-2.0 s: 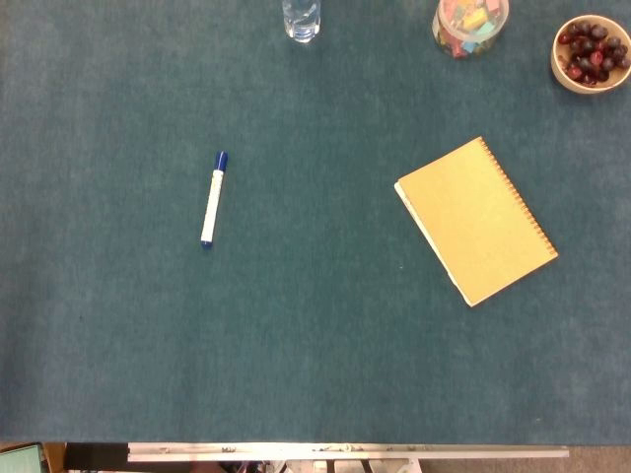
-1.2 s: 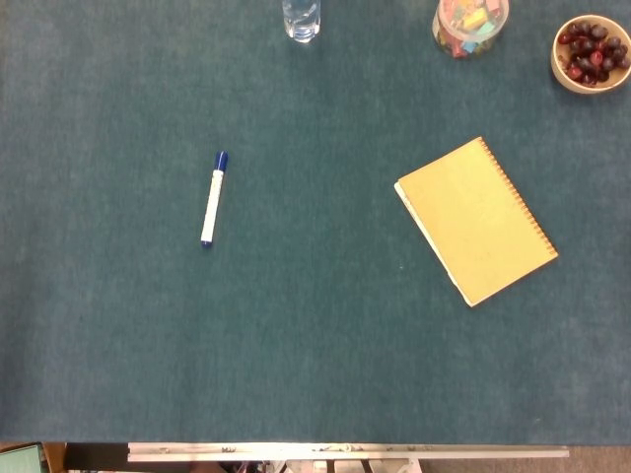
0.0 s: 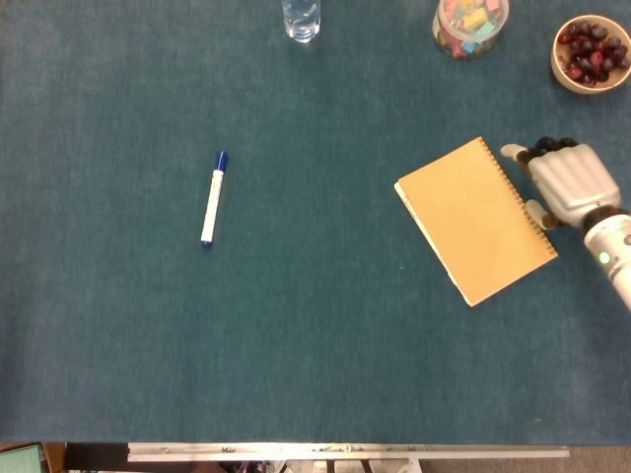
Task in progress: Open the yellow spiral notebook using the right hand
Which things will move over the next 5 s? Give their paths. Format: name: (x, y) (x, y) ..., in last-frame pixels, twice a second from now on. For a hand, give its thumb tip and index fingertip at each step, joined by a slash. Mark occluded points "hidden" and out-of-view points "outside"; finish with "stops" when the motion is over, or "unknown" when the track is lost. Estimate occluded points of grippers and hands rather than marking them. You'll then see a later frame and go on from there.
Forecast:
yellow spiral notebook: (476, 222) (476, 222) (454, 233) (430, 247) (430, 247) (430, 247) (449, 245) (474, 229) (488, 214) stops
right robot hand: (529, 204)/(504, 151) (515, 207)/(489, 155) (468, 209)/(439, 158) (410, 223)/(376, 173) (380, 270)/(338, 210) (366, 322)/(323, 253) (393, 344)/(345, 274) (438, 332)/(389, 257) (469, 308)/(421, 229) (518, 273)/(480, 193) (547, 257)/(513, 180)

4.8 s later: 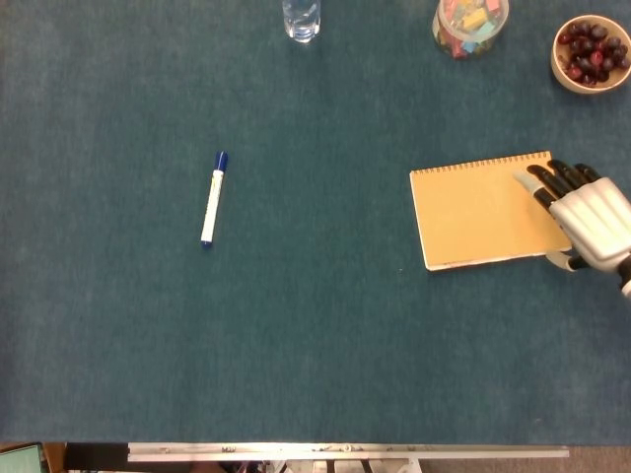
yellow spiral notebook: (490, 210) (490, 210) (482, 201) (475, 194) (475, 194) (475, 194) (475, 194) (477, 202) (485, 220) (490, 229) (490, 229)
right robot hand: (548, 255)/(516, 175) (544, 260)/(509, 186) (527, 251)/(492, 179) (503, 245)/(470, 172) (455, 229)/(426, 152) (431, 209)/(407, 133) (419, 200)/(398, 125) (411, 215)/(389, 142) (414, 259)/(387, 187) (473, 263)/(440, 184) (553, 237)/(515, 151)

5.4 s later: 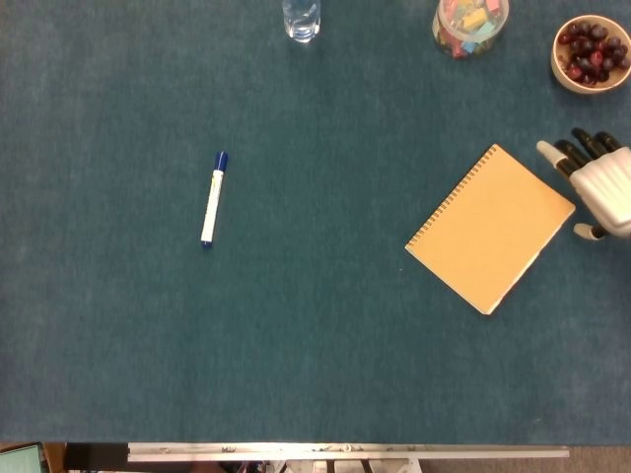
yellow spiral notebook: (490, 229) (481, 226) (459, 221) (457, 218) (456, 217) (452, 216) (439, 214) (431, 213) (466, 220) (508, 229) (501, 224)
right robot hand: (577, 228)/(539, 145) (562, 214)/(525, 132) (527, 189)/(490, 108) (525, 202)/(483, 135) (519, 232)/(477, 190) (499, 230)/(461, 199) (484, 225)/(460, 206) (472, 217)/(455, 201) (503, 214)/(487, 196) (508, 206)/(491, 191) (451, 189)/(435, 178)

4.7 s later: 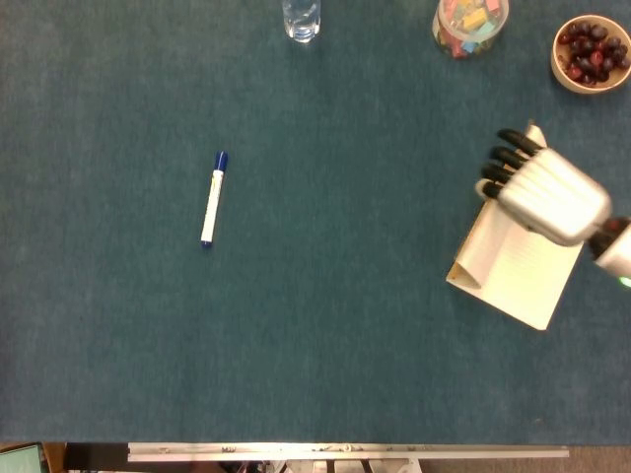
yellow spiral notebook: (519, 232) (489, 219) (478, 218) stops
right robot hand: (497, 201)/(479, 188) (421, 182)/(405, 171) (399, 176)/(380, 163) (390, 179)/(354, 153) (399, 197)/(360, 173) (404, 201)/(369, 175) (396, 195)/(361, 167) (422, 163)/(384, 126) (527, 138)/(493, 89) (598, 167)/(568, 108) (588, 204)/(550, 132)

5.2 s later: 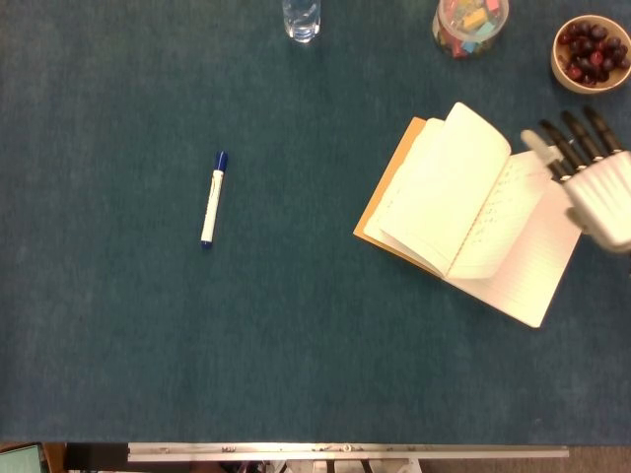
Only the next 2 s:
right robot hand: (569, 212)/(525, 134) (497, 197)/(451, 131) (447, 183)/(401, 124) (454, 178)/(407, 114) (515, 169)/(467, 84)

